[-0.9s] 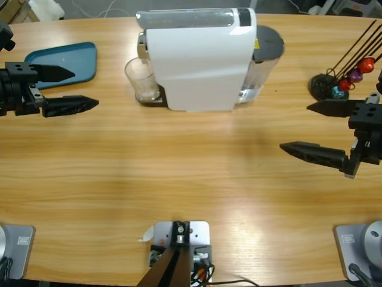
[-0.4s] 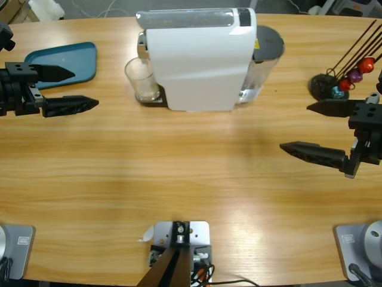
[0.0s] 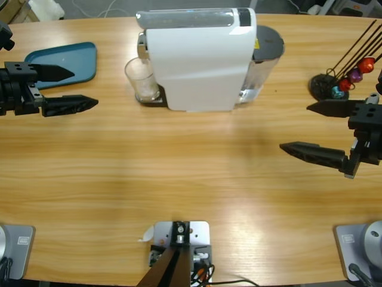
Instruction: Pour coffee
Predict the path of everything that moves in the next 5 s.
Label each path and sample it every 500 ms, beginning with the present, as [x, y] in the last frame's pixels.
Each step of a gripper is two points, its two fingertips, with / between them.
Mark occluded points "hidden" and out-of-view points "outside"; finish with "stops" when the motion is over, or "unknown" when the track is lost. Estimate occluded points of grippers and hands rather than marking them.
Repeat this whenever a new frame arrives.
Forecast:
clear glass cup: [142, 80] [142, 80] [142, 80] [142, 80] [142, 80] [141, 81] [140, 82] [119, 77] [86, 68] [52, 59] [51, 59]
robot's left gripper: [59, 73]/[80, 102] [58, 78]/[78, 110] [63, 69]/[83, 103] [111, 53]/[125, 81] [124, 56]/[138, 80] [135, 63]/[144, 79] [143, 70]/[143, 70] [101, 67]/[101, 67] [33, 31]/[33, 31] [34, 50]/[57, 52] [19, 44]/[45, 47]
robot's right gripper: [300, 150]/[323, 112] [304, 147]/[328, 108] [304, 147]/[328, 108] [302, 148]/[326, 109] [298, 149]/[322, 111] [296, 150]/[319, 113] [296, 150]/[319, 113] [296, 150]/[319, 113] [293, 151]/[317, 114] stops

